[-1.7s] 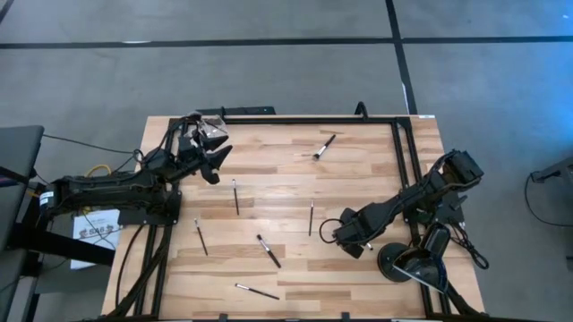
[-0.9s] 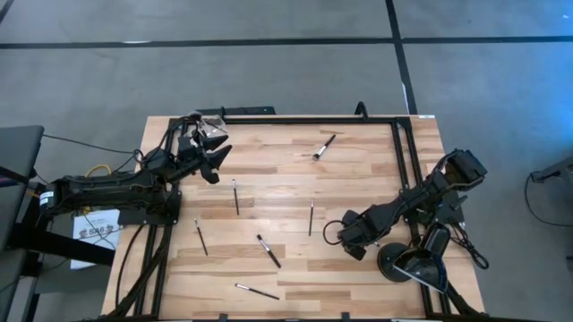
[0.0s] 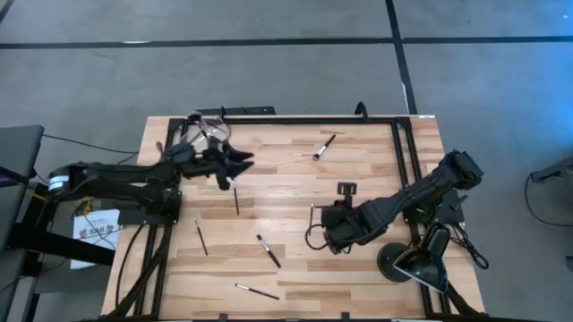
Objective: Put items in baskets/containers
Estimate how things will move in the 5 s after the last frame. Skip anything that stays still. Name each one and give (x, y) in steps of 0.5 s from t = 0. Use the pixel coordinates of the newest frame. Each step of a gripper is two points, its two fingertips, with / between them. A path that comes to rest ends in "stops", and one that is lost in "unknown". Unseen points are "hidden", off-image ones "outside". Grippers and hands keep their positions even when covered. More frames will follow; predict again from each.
thin black makeup brush: (329, 208) (321, 197) (312, 187) (308, 185) (304, 183) (302, 181) (303, 178) (295, 166) stops
robot's left gripper: (255, 157)/(255, 164) (285, 180)/(284, 187) (296, 186)/(295, 191) (296, 186)/(295, 189) (296, 191)/(293, 194) (298, 190)/(296, 194) (297, 191)/(297, 192) (293, 175)/(293, 176) (288, 171)/(288, 172) (288, 168)/(288, 169) (290, 176)/(290, 177)
robot's right gripper: (332, 206)/(332, 206) (316, 192)/(316, 191) (311, 182)/(311, 181) (303, 179)/(302, 179) (303, 186)/(302, 186) (299, 181)/(298, 181) (299, 184)/(298, 182) (306, 184)/(307, 180) (304, 163)/(305, 159) (294, 162)/(295, 154) (284, 166)/(285, 156)

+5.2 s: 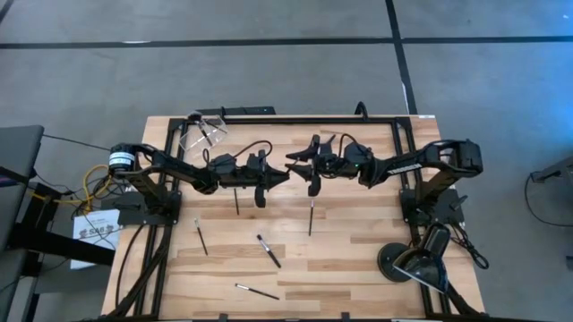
thin black makeup brush: (292, 167) (292, 167) hidden hidden hidden hidden hidden hidden hidden (191, 118) (190, 119)
robot's left gripper: (290, 176)/(290, 178) (290, 177)/(290, 178) (289, 178)/(289, 183) (290, 176)/(290, 182) (291, 175)/(291, 180) (291, 176)/(291, 177) (285, 167)/(285, 169) (231, 129)/(232, 130) (206, 121)/(207, 121) (198, 118)/(199, 118) (195, 121)/(196, 121)
robot's right gripper: (285, 164)/(285, 157) (285, 163)/(285, 162) (283, 168)/(283, 167) (280, 171)/(280, 170) (280, 171)/(280, 171) (279, 171)/(279, 170) (283, 171)/(285, 163) (287, 167)/(289, 160) stops

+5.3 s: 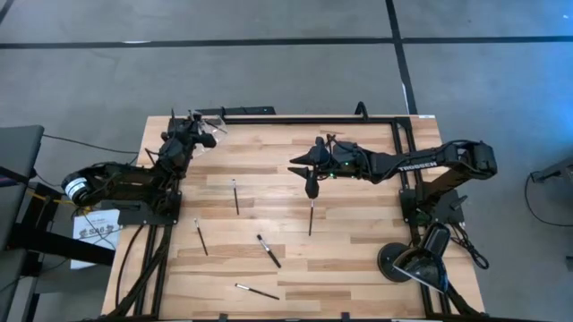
thin black makeup brush: (190, 120) hidden hidden hidden hidden (189, 139) stops
robot's left gripper: (196, 121)/(197, 121) (187, 122)/(188, 122) (187, 126)/(190, 126) (187, 127)/(191, 127) (206, 124)/(209, 124) (234, 131)/(236, 133) (241, 158)/(244, 160) (234, 182)/(239, 185) (223, 190)/(231, 192) (229, 187)/(237, 190) (229, 186)/(233, 188)
robot's right gripper: (288, 169)/(289, 162) (289, 170)/(290, 164) (289, 170)/(290, 164) (289, 170)/(290, 164) (289, 167)/(291, 161) (299, 162)/(302, 157) (300, 163)/(303, 158) (300, 153)/(302, 148) (298, 137)/(301, 131) stops

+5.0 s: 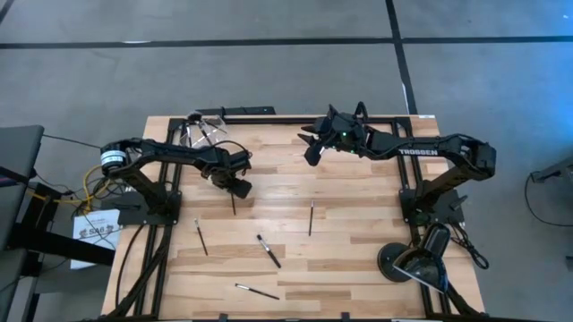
thin black makeup brush: (233, 197) (225, 191) (228, 169) (227, 134) (231, 145) (229, 147) (228, 147) (228, 147) (228, 147) (228, 149) (243, 167)
robot's left gripper: (229, 186)/(233, 188) (232, 182)/(232, 183) (237, 163)/(237, 163) (226, 123)/(226, 123) (215, 117)/(215, 117) (227, 138)/(227, 138) (225, 143)/(228, 147) (220, 149)/(226, 152) (218, 154)/(223, 158) (223, 157)/(224, 158) (237, 174)/(237, 174)

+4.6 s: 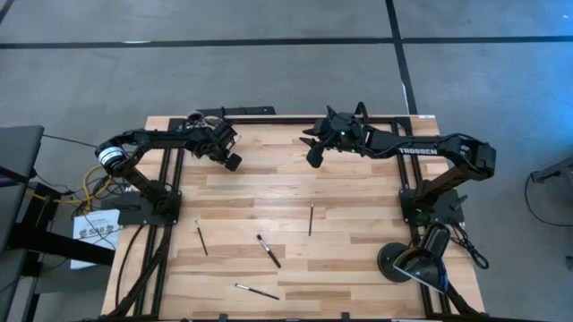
thin black makeup brush: (228, 149) (246, 171) (244, 178) (249, 175) (253, 172) (258, 167) (262, 155) (266, 162) hidden (307, 159) (307, 159)
robot's left gripper: (224, 158)/(225, 158) (240, 180)/(240, 181) (244, 180)/(245, 181) (245, 182)/(246, 182) (245, 191)/(245, 191) (249, 172)/(249, 172) (259, 165)/(259, 165) (267, 171)/(267, 171) (267, 173)/(267, 173) (251, 140)/(251, 140) (247, 139)/(247, 139)
robot's right gripper: (300, 138)/(302, 133) (300, 138)/(302, 133) (299, 140)/(302, 134) (299, 140)/(302, 134) (292, 151)/(294, 146) (286, 158)/(286, 153) (279, 160)/(278, 152) (264, 164)/(262, 153) (268, 167)/(268, 162) (301, 149)/(305, 146) (307, 152)/(311, 149)

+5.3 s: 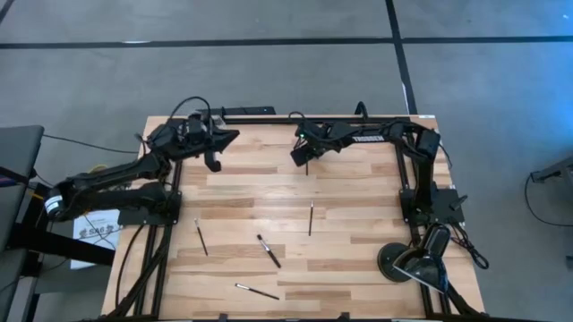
thin black makeup brush: (307, 159) (308, 161) (309, 162) (309, 164) (306, 166) (303, 168) (300, 171) (295, 175) (291, 178) stops
robot's left gripper: (239, 132)/(239, 132) (229, 124)/(229, 124) (230, 127)/(230, 127) (230, 127)/(230, 127) (231, 127)/(231, 127) (240, 137)/(239, 140) (269, 160)/(265, 170) (287, 167)/(283, 180) (287, 168)/(283, 181) (288, 165)/(286, 176) (288, 168)/(287, 175)
robot's right gripper: (306, 153)/(310, 150) (302, 156)/(307, 154) (305, 164)/(307, 162) (308, 170)/(308, 170) (299, 172)/(300, 172) (297, 161)/(297, 161) (299, 170)/(299, 170) (293, 175)/(293, 175) (289, 176)/(289, 176) stops

